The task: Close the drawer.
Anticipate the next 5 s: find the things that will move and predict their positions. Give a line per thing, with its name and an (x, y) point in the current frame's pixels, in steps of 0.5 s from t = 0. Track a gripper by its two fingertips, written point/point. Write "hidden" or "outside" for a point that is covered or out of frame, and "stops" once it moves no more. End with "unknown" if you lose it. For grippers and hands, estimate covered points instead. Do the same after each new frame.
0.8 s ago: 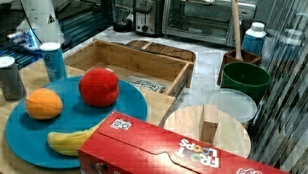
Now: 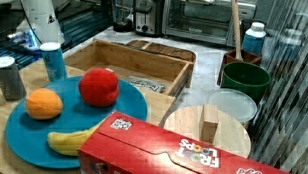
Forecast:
wooden drawer with black handle: (127, 73) (127, 73) (127, 73) (127, 73) (127, 73) (126, 74) (125, 75) (112, 88) (99, 101) hidden hidden
black robot gripper: outside outside outside outside (157, 34)/(160, 35) (148, 43)/(152, 43) (140, 51)/(143, 52) (134, 61)/(137, 62) (127, 71)/(131, 72) (123, 77)/(126, 78) (120, 79)/(123, 80)

